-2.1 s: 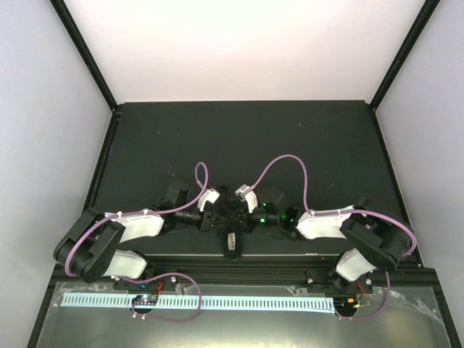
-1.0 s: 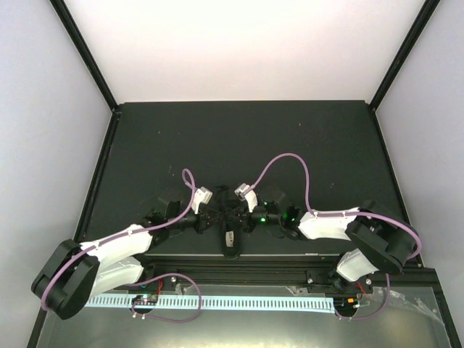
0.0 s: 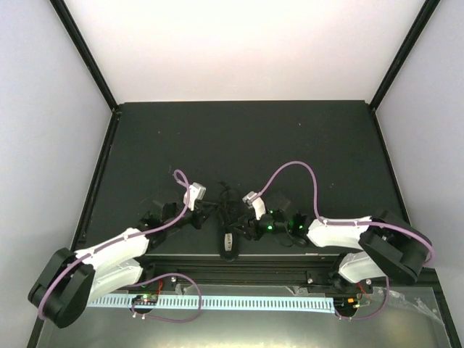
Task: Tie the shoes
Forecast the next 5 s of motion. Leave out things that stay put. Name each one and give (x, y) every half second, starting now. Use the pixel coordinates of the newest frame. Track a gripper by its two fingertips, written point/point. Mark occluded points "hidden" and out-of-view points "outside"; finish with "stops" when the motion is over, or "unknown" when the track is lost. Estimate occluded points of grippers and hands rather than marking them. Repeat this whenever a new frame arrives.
black shoelace: (225, 202) (225, 202) (225, 202) (224, 202) (226, 202) (227, 208) (224, 219) (222, 220) (221, 222) (223, 221) (225, 221)
robot's left gripper: (216, 206)/(216, 206) (214, 205)/(214, 205) (210, 205)/(210, 205) (211, 207)/(211, 207) (204, 204)/(204, 204) (209, 204)/(209, 204) (224, 203)/(224, 203) (226, 203)/(227, 203) (229, 202)/(229, 202) (230, 203)/(230, 203) (224, 209)/(234, 219)
robot's right gripper: (231, 228)/(239, 220) (237, 203)/(251, 198) (223, 190)/(238, 190) (214, 196)/(226, 198) (230, 191)/(230, 191) (229, 209)/(229, 209) (207, 257)/(209, 251) (204, 264)/(213, 241) (231, 209)/(244, 198) (228, 213)/(233, 210) (234, 209)/(234, 209)

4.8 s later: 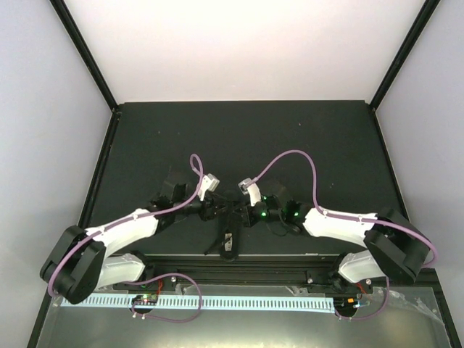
black shoelace: (224, 220) (226, 221) (227, 221) (228, 219) (225, 216) (220, 217) (221, 219) (228, 221) (234, 222) stops
robot's left gripper: (226, 201)/(231, 207) (213, 229)/(224, 237) (212, 243)/(220, 249) (209, 233)/(209, 233) (194, 203)/(194, 203) (165, 200)/(165, 200) (160, 206)/(175, 198) (202, 208)/(215, 214) (209, 230)/(218, 236) (212, 230)/(221, 236) (214, 227)/(221, 233)
robot's right gripper: (230, 211)/(230, 211) (234, 208)/(235, 208) (234, 208)/(234, 208) (243, 210)/(244, 210) (257, 216)/(257, 216) (265, 221)/(265, 221) (265, 223)/(266, 223) (262, 216)/(262, 216) stops

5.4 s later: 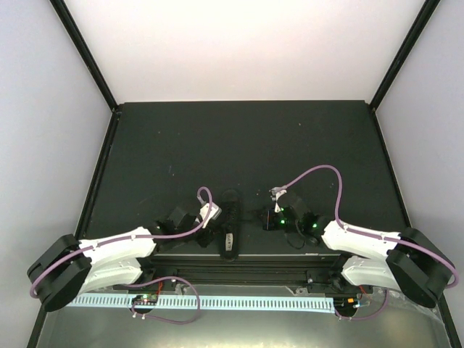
black shoelace: (235, 222) (230, 216) (229, 214) (228, 214) stops
robot's left gripper: (218, 228)/(221, 231) (225, 220)/(225, 221) (226, 221)/(226, 221) (226, 222)/(226, 222) (227, 223)/(227, 223) (226, 224)/(227, 224) (208, 209)/(220, 216) (207, 212)/(219, 219) (211, 215)/(221, 221) (215, 215)/(221, 219) (215, 206)/(215, 206)
robot's right gripper: (258, 215)/(259, 215) (256, 199)/(256, 199) (208, 196)/(217, 192) (230, 208)/(239, 203) (224, 221)/(228, 216) (225, 219)/(225, 219) stops

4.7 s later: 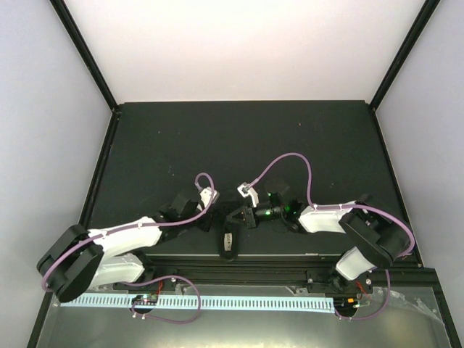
black shoelace: (225, 215) (224, 215) (225, 220) (225, 221) (225, 225) (224, 227) (225, 227) (225, 226) (230, 227) stops
robot's left gripper: (215, 211)/(218, 213) (214, 212)/(214, 212) (225, 231)/(225, 231) (224, 232)/(229, 234) (214, 239)/(223, 245) (217, 248)/(223, 254) (219, 247)/(224, 252) (224, 242)/(224, 242) (237, 240)/(237, 240) (229, 243)/(235, 246) (213, 223)/(222, 228)

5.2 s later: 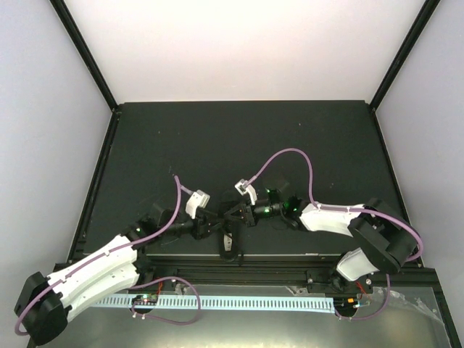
black shoelace: (231, 227) (231, 227) (231, 227) (231, 227) (231, 227) (232, 225) (231, 220) (229, 215) stops
robot's left gripper: (217, 217)/(223, 222) (222, 220)/(225, 223) (225, 221)/(225, 222) (223, 220)/(223, 220) (223, 220)/(223, 220) (224, 223)/(224, 223) (224, 230)/(224, 230) (218, 232)/(221, 235) (205, 214)/(216, 218) (211, 224)/(219, 225) (216, 223)/(222, 224)
robot's right gripper: (225, 216)/(225, 216) (226, 218)/(226, 217) (225, 218)/(227, 215) (239, 230)/(247, 222) (235, 248)/(241, 243) (239, 241)/(239, 240) (238, 221)/(239, 221) (230, 223)/(231, 223) stops

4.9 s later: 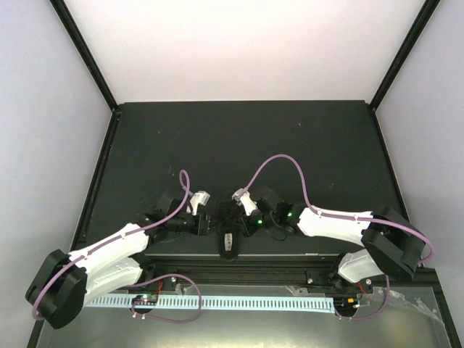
robot's left gripper: (215, 223)/(222, 224) (218, 224)/(222, 225) (220, 221)/(220, 221) (218, 217)/(218, 217) (218, 220)/(218, 220) (218, 222)/(218, 222) (217, 222)/(217, 222) (215, 221)/(215, 221) (218, 223)/(218, 223) (214, 223)/(218, 225) (206, 216)/(212, 218)
robot's right gripper: (231, 224)/(231, 224) (231, 224)/(231, 224) (230, 223)/(231, 223) (224, 219)/(224, 219) (221, 229)/(222, 229) (222, 227)/(223, 227) stops

